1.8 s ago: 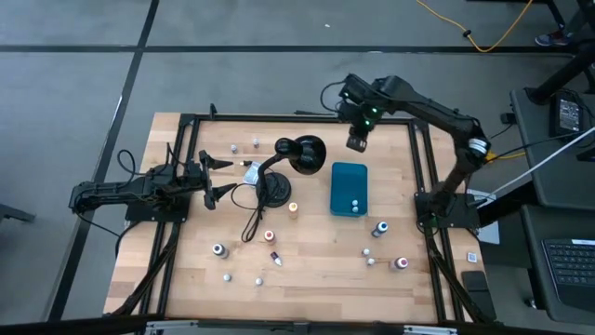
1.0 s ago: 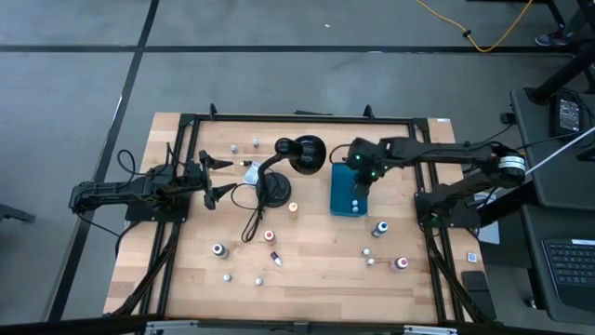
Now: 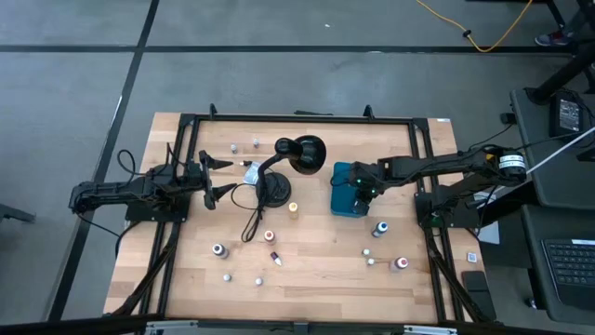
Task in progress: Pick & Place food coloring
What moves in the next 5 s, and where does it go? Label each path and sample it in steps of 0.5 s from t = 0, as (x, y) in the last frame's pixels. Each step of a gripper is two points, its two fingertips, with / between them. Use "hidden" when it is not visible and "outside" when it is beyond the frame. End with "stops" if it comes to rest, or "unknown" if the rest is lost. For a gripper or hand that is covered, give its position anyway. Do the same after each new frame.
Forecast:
robot's right gripper: (356, 197)/(357, 194) (355, 200)/(359, 193) (355, 193)/(359, 185) (353, 217)/(353, 208) (357, 247)/(356, 236) (362, 256)/(362, 246) (364, 254)/(366, 244) (366, 255)/(367, 245) stops

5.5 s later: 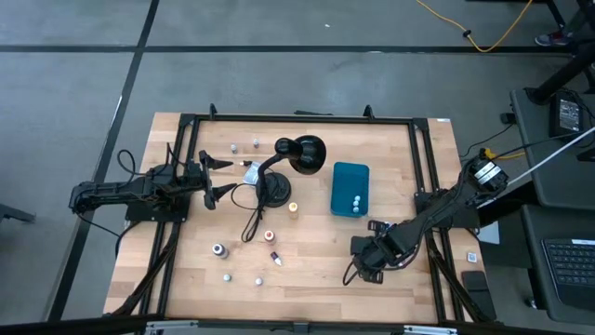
robot's right gripper: (364, 256)/(365, 252) (362, 240)/(363, 236) (363, 201)/(365, 197) (363, 177)/(365, 174) (357, 181)/(360, 178) (358, 187)/(360, 184) (357, 192)/(359, 189) (357, 196)/(360, 192) (355, 196)/(359, 190) (356, 193)/(360, 187) (354, 212)/(358, 203)

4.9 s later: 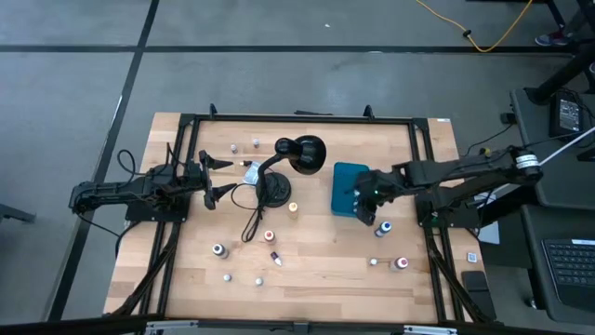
robot's right gripper: (354, 207)/(357, 200) (360, 236)/(363, 224) (374, 252)/(376, 240) (375, 255)/(383, 246) (370, 264)/(378, 255) (372, 265)/(380, 257) (372, 265)/(379, 257) (372, 265)/(375, 261) (370, 263)/(372, 260) (369, 230)/(371, 226) (362, 188)/(363, 184)

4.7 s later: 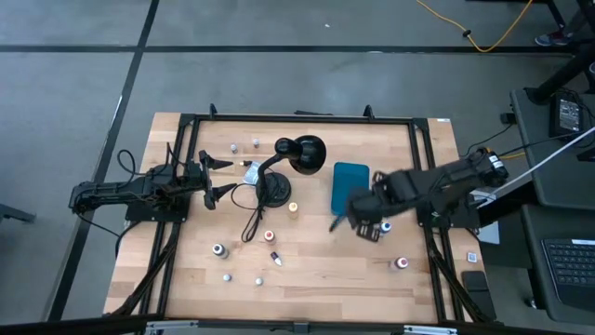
robot's right gripper: (366, 211)/(367, 207) (364, 177)/(365, 173) (360, 171)/(361, 168) (359, 179)/(361, 176) (359, 187)/(360, 184) (359, 188)/(361, 184) (357, 188)/(360, 182) (356, 181)/(362, 173) (348, 188)/(354, 181) (336, 230)/(341, 221) (313, 262)/(315, 251)

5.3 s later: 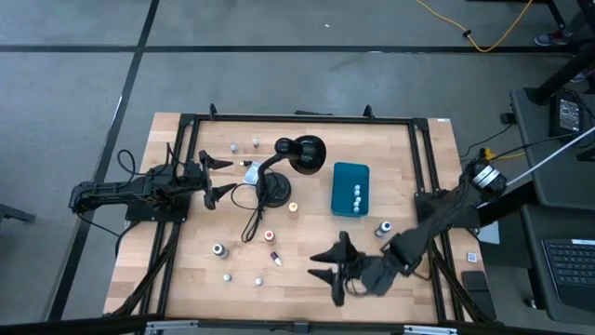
robot's right gripper: (307, 270)/(310, 258) (292, 286)/(295, 275) (282, 278)/(287, 267) (275, 274)/(284, 261) (271, 265)/(281, 254) (276, 259)/(287, 249) (273, 269)/(283, 258) (272, 266)/(282, 256) (273, 263)/(281, 255) (276, 262)/(279, 258) (287, 263)/(290, 260)

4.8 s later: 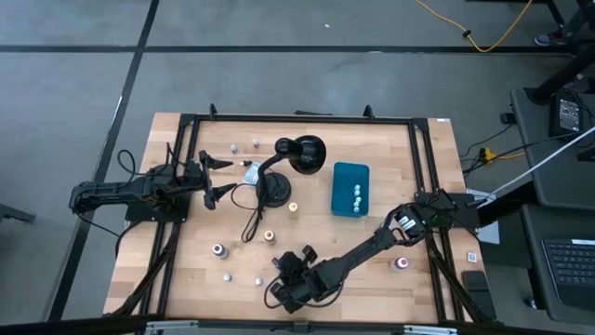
small dark purple food coloring bottle: (278, 263) hidden hidden hidden hidden (368, 171) (362, 175) (358, 178) (358, 180) stops
robot's right gripper: (278, 266)/(281, 263) (305, 255)/(308, 252) (342, 230)/(346, 227) (350, 196)/(354, 194) (356, 177)/(360, 176) (367, 176)/(371, 175) (358, 178)/(362, 178) (357, 181)/(361, 181) stops

